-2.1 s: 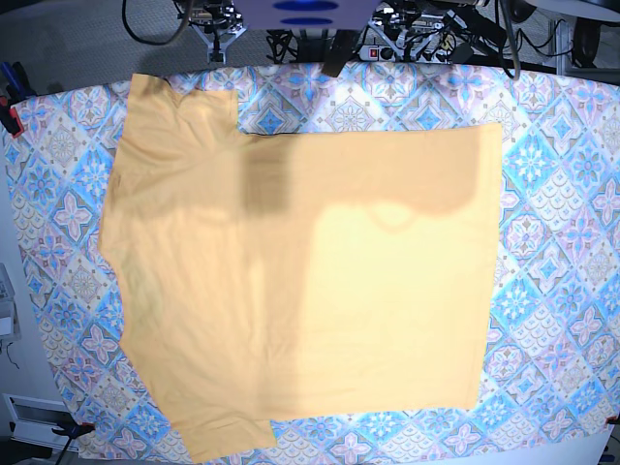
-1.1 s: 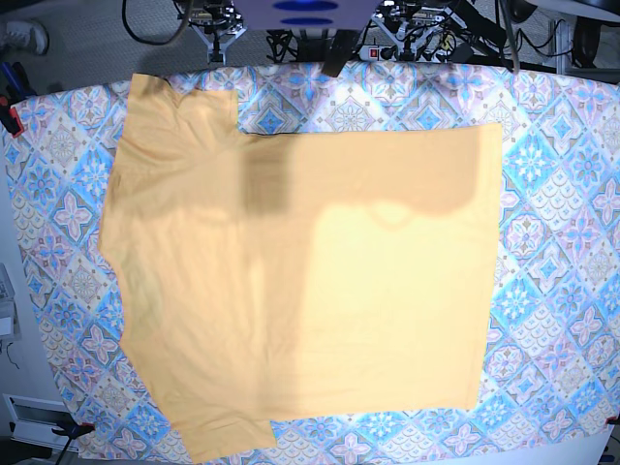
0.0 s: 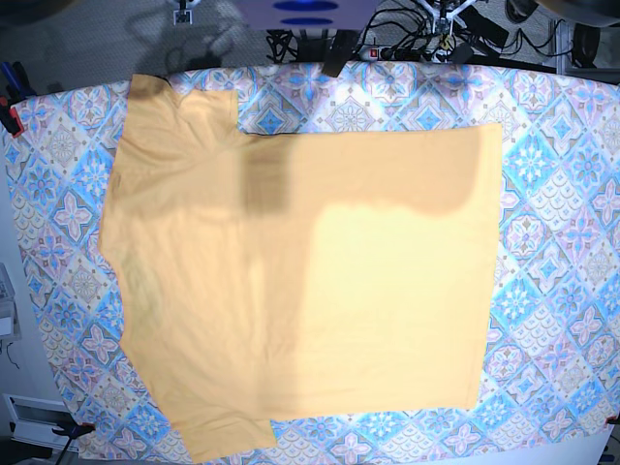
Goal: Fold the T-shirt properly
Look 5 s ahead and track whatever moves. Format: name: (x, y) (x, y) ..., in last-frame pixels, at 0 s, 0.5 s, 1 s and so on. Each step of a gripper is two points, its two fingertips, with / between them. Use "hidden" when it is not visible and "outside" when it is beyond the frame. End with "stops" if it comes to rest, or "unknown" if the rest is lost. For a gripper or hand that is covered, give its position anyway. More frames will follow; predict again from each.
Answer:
robot's left gripper: (433, 4)/(432, 4) (430, 23)/(429, 23) (431, 43)/(430, 43) (473, 85)/(472, 85) (462, 127)/(454, 128) (461, 130)/(448, 140) (465, 115)/(458, 128) (464, 125)/(460, 139) (466, 134)/(462, 148) (465, 110)/(464, 125) (469, 133)/(469, 147)
robot's right gripper: outside (181, 5)/(181, 5) (155, 27)/(155, 27) (152, 49)/(152, 49) (152, 59)/(151, 59) (151, 73)/(151, 73) (152, 67)/(152, 67) (150, 72)/(150, 72) stops

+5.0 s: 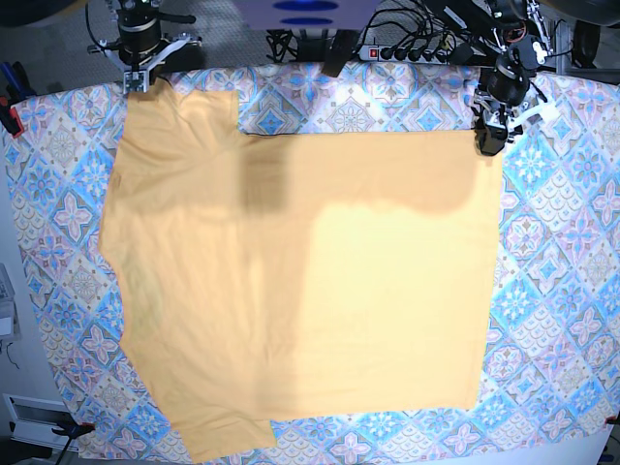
yellow T-shirt: (294, 268) (294, 267) (294, 260) (294, 260) (294, 260) (294, 260) (297, 251) (301, 241) (306, 227) (305, 231) (307, 249)
robot's left gripper: (469, 133)/(469, 147) (460, 122)/(460, 123) (458, 115)/(458, 116) (464, 119)/(464, 120) (464, 119)/(464, 119) (464, 119)/(464, 119) (464, 119)/(464, 119) (475, 94)/(475, 95) (480, 82)/(480, 82) (485, 114)/(484, 114) (489, 167)/(489, 168)
robot's right gripper: (150, 72)/(150, 72) (150, 72)/(150, 72) (152, 65)/(147, 65) (134, 67)/(124, 69) (150, 61)/(136, 68) (154, 68)/(140, 75) (135, 72)/(134, 73) (134, 49)/(133, 49) (131, 43)/(130, 44) (127, 83)/(127, 83) (120, 151)/(119, 151)

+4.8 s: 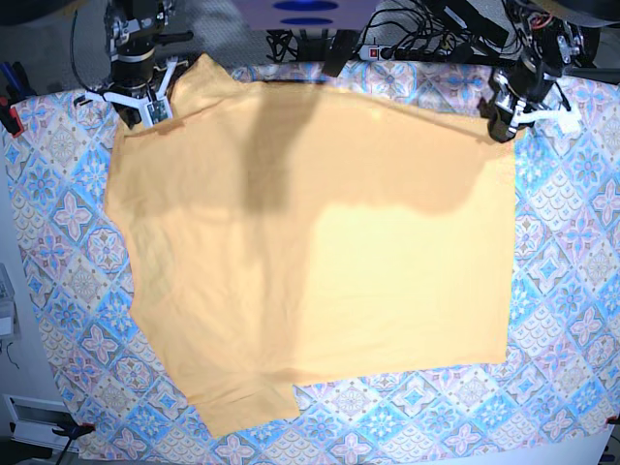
yellow T-shirt: (303, 235) (312, 269) (312, 276) (312, 280) stops
robot's left gripper: (487, 139)/(487, 140) (495, 205)/(495, 206) (488, 256)/(487, 257) (482, 263)/(482, 263) (484, 261)/(483, 262) (486, 229)/(479, 244) (479, 190)/(475, 204) (472, 190)/(471, 205) (470, 205)/(470, 205) stops
robot's right gripper: (125, 120)/(124, 121) (113, 201)/(112, 202) (132, 240)/(131, 240) (136, 266)/(135, 266) (157, 273)/(153, 275) (148, 251)/(133, 255) (150, 204)/(135, 209) (151, 201)/(136, 206) (154, 175)/(139, 180) (150, 164)/(129, 173) (136, 179)/(116, 188)

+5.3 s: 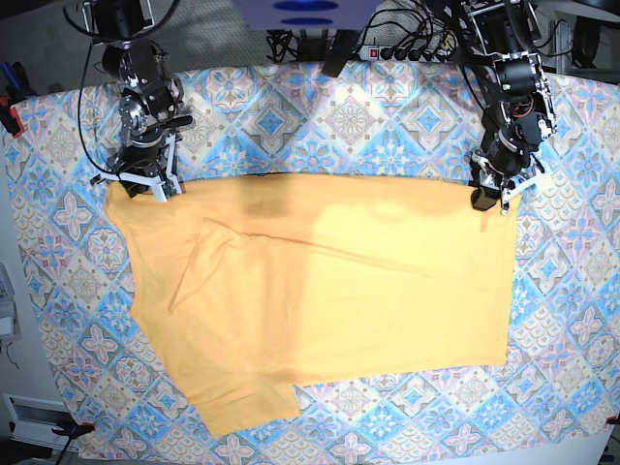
yellow T-shirt: (312, 282) (311, 266) (306, 231) (303, 213) (301, 201) (299, 196) (295, 193) (294, 190) (293, 189) (292, 186) (291, 184)
robot's left gripper: (469, 204)/(469, 204) (470, 176)/(470, 177) (470, 144)/(470, 144) (465, 113)/(465, 113) (463, 95)/(463, 96) (463, 95)/(463, 96) (457, 91)/(457, 92) (457, 83)/(457, 84) (456, 80)/(456, 91) (465, 49)/(464, 61) (463, 68)/(461, 79)
robot's right gripper: (128, 184)/(123, 186) (120, 165)/(119, 166) (110, 117)/(110, 117) (110, 88)/(109, 88) (104, 85)/(103, 85) (104, 77)/(104, 78) (93, 84)/(92, 85) stops

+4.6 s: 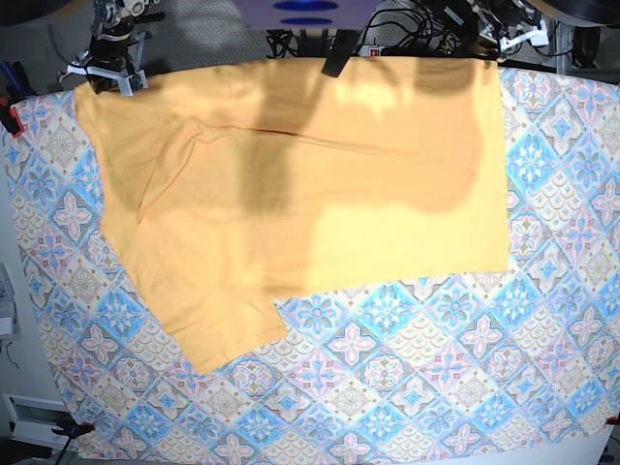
robot's left gripper: (456, 35)/(455, 47) (468, 75)/(466, 86) (468, 92)/(467, 103) (472, 136)/(470, 146) (491, 184)/(487, 194) (520, 225)/(514, 235) (525, 241)/(515, 250) (515, 237)/(504, 245) (507, 234)/(495, 242) (492, 237)/(481, 244) (483, 237)/(482, 238)
robot's right gripper: (92, 83)/(90, 84) (91, 84)/(88, 85) (92, 73)/(77, 79) (76, 94)/(61, 98) (75, 156)/(58, 158) (125, 210)/(108, 214) (134, 229)/(116, 230) (134, 227)/(116, 229) (135, 227)/(117, 228) (141, 226)/(123, 228) (141, 227)/(123, 228)

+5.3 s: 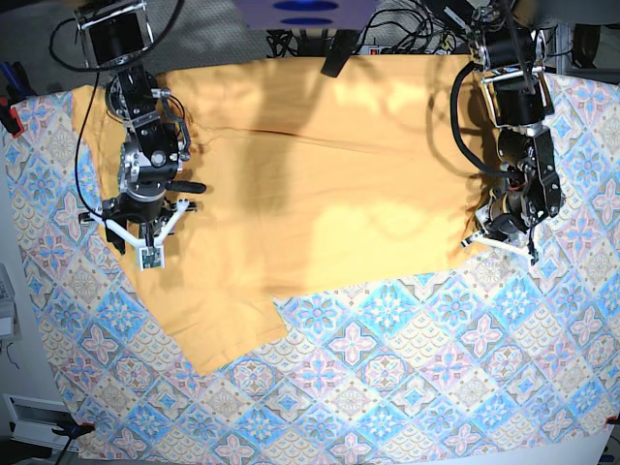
robot's left gripper: (477, 224)/(476, 225) (485, 220)/(484, 221) (483, 213)/(482, 213) stops
robot's right gripper: (138, 239)/(120, 240) (130, 271)/(112, 273) (123, 283)/(102, 280) (135, 287)/(116, 283) (142, 273)/(124, 269) (147, 263)/(129, 258) (165, 263)/(147, 259) (161, 263)/(144, 258) (171, 256)/(168, 255) (169, 256)/(168, 256) (145, 256)/(142, 255)

